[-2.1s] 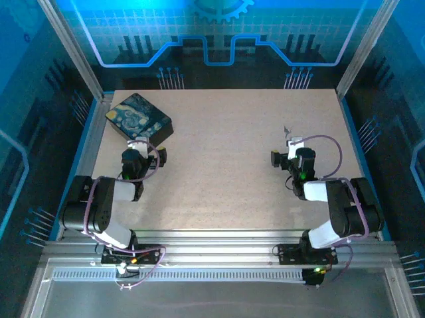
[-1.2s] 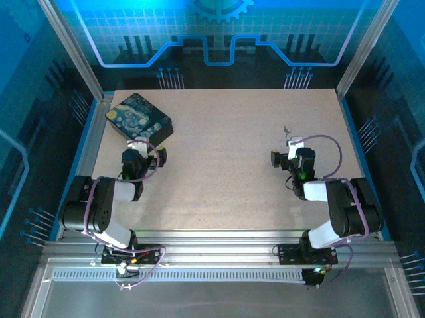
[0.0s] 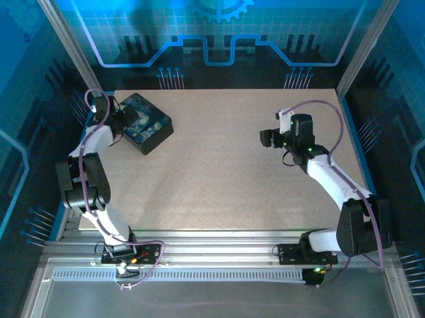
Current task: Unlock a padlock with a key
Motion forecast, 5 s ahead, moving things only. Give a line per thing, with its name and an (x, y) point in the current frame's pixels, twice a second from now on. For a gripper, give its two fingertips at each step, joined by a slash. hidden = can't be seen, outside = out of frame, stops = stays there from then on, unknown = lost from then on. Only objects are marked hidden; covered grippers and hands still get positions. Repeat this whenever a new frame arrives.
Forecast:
starry night patterned box: (139, 124) (145, 121) (196, 132) (207, 137) (200, 138) (195, 138) stops
small padlock: hidden hidden (230, 138) hidden hidden hidden (213, 150) stops
robot's left gripper: (112, 126)/(129, 114) (124, 127)/(138, 120) (173, 123)/(187, 127) (178, 122)/(194, 125) (152, 130)/(169, 127) (148, 133)/(166, 129) (151, 132)/(168, 128) stops
robot's right gripper: (267, 130)/(287, 127) (263, 136)/(283, 134) (261, 139)/(279, 138) (224, 150)/(238, 150) (196, 154)/(210, 153) (248, 123)/(262, 125) (280, 126)/(292, 129) (283, 127)/(295, 130) (285, 130)/(292, 132) (288, 132)/(290, 132) (285, 135)/(285, 135)

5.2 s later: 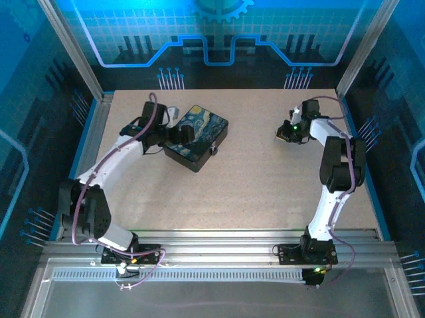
small silver keys on a ring: (278, 136) (256, 138) (235, 140) (232, 141) (231, 141) (228, 145) (229, 152) (230, 156) (230, 159) stops
robot's left gripper: (174, 133)/(191, 133) (222, 150)/(232, 148) (227, 148)/(233, 145) (225, 144)/(230, 141) (227, 141)/(230, 139) (227, 140)/(228, 140) (227, 150)/(227, 150) (227, 156)/(227, 156) (227, 157)/(227, 157) (227, 157)/(227, 157) (217, 150)/(221, 150)
robot's right gripper: (279, 136)/(279, 136) (252, 141)/(252, 141) (238, 139)/(238, 140) (234, 140)/(235, 140) (233, 139)/(233, 140) (232, 141)/(233, 141) (238, 142)/(241, 145) (237, 152)/(239, 153) (233, 156)/(234, 157) (230, 154)/(230, 154) (232, 157)/(232, 157)

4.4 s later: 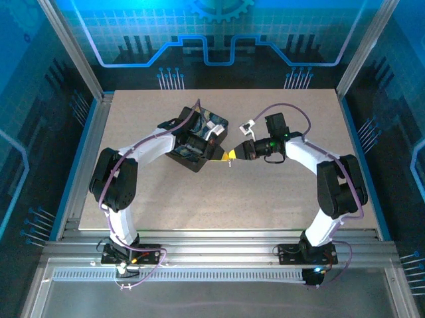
small silver keys on a ring: (229, 160) (230, 160) (230, 154) (227, 153) (226, 152) (226, 152) (225, 151) (224, 151) (224, 153) (224, 155) (223, 157)
robot's left gripper: (227, 157)/(227, 157) (219, 151)/(223, 151) (218, 149)/(222, 149) (223, 145)/(225, 145) (222, 146)/(224, 146) (219, 148)/(222, 148) (220, 148)/(221, 148) (220, 147)/(222, 147) (221, 148)/(221, 148) (221, 152)/(221, 152) (220, 153)/(220, 153)
robot's right gripper: (230, 155)/(230, 155) (230, 157)/(230, 157) (233, 148)/(233, 148) (228, 148)/(228, 148) (228, 147)/(228, 147) (228, 146)/(228, 146) (228, 145)/(228, 146) (228, 144)/(228, 144) (226, 146)/(226, 146) (231, 141)/(234, 143) (223, 149)/(225, 150)

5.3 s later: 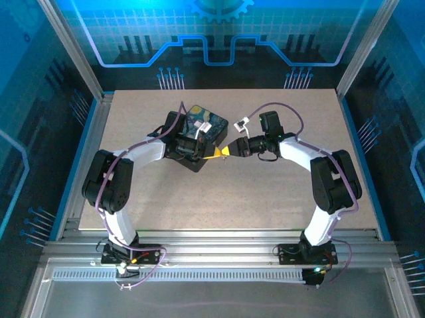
starry night patterned box: (195, 138) (195, 138) (195, 138) (195, 138) (190, 131) (187, 128) (187, 127) (186, 125) (185, 125) (185, 123) (187, 127)
small silver keys on a ring: (223, 157) (222, 157) (223, 161) (243, 156) (247, 154) (248, 154) (247, 155) (246, 156) (245, 156) (245, 156) (241, 159)
robot's left gripper: (221, 152)/(221, 152) (221, 151)/(221, 151) (217, 149)/(221, 148) (216, 157)/(224, 157) (195, 153)/(207, 153) (188, 150)/(202, 149) (192, 142)/(204, 140) (190, 142)/(201, 139) (189, 142)/(198, 140) (189, 142)/(195, 140) (193, 145)/(199, 144)
robot's right gripper: (223, 151)/(224, 151) (223, 153)/(223, 153) (224, 158)/(224, 158) (247, 152)/(247, 152) (253, 150)/(253, 150) (251, 150)/(251, 151) (250, 152)/(250, 152) (249, 154)/(249, 154) (249, 153)/(249, 153) (249, 153)/(249, 153) (246, 156)/(246, 156)

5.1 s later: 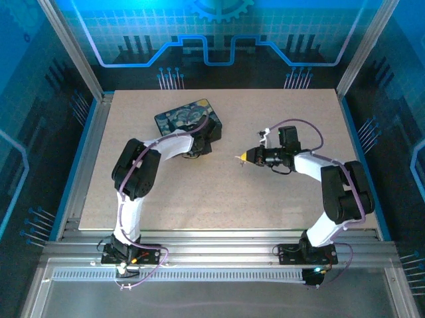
starry night patterned box: (188, 128) (193, 132) (194, 130) (192, 129) (191, 128) (190, 127) (188, 126) (184, 126) (181, 127) (179, 128) (178, 130)
small silver keys on a ring: (240, 160) (224, 170) (219, 161) (219, 152) (218, 149) (216, 147) (214, 145) (209, 144) (205, 143) (202, 145) (201, 147)
small padlock: hidden (201, 155) (207, 148) (208, 145) (207, 144) (206, 143) (205, 141) (202, 141) (199, 140) (197, 142) (196, 144)
robot's left gripper: (194, 147)/(200, 146) (200, 153)/(206, 152) (209, 149)/(213, 145) (209, 145)/(213, 140) (209, 143)/(213, 138) (208, 143)/(212, 138) (207, 142)/(211, 137) (204, 141)/(208, 136) (201, 143)/(205, 138) stops
robot's right gripper: (244, 156)/(244, 157) (226, 167)/(227, 167) (223, 157)/(223, 157) (224, 149)/(224, 149) (222, 146)/(223, 146) (222, 144)/(222, 144) (219, 142)/(219, 142) (213, 140)/(213, 140) (209, 143)/(209, 143) (202, 141)/(202, 141) (203, 142)/(206, 143)

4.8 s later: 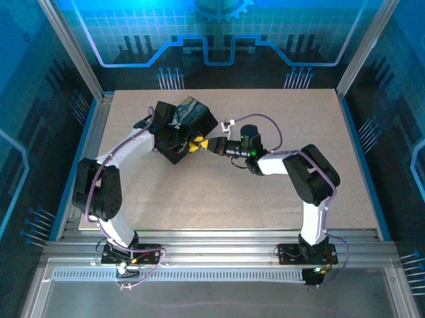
starry night patterned box: (177, 129) (180, 132) (182, 135) (182, 136) (184, 138) (187, 141) (188, 141) (187, 141) (185, 140) stops
small silver keys on a ring: (201, 146) (201, 149) (202, 153) (202, 154) (201, 154) hidden (207, 167) stops
small padlock: (196, 142) (196, 146) (197, 149) (197, 150) (197, 152) (199, 156) (202, 160) (205, 160) (205, 160) hidden hidden
robot's left gripper: (197, 143)/(201, 138) (199, 147)/(203, 143) (197, 152)/(202, 147) (197, 152)/(201, 148) (195, 151)/(200, 147) (199, 153)/(199, 153) (194, 161)/(203, 155) (200, 159)/(213, 153) (200, 156)/(210, 151) (201, 156)/(209, 152) (197, 162)/(207, 155)
robot's right gripper: (204, 141)/(204, 141) (209, 142)/(214, 141) (214, 148)/(218, 143) (210, 153)/(212, 147) (206, 154)/(208, 150) (206, 151)/(208, 147) (226, 150)/(230, 147) (228, 155)/(232, 153) (234, 158)/(238, 156) (234, 160)/(238, 159) (233, 162)/(237, 160)

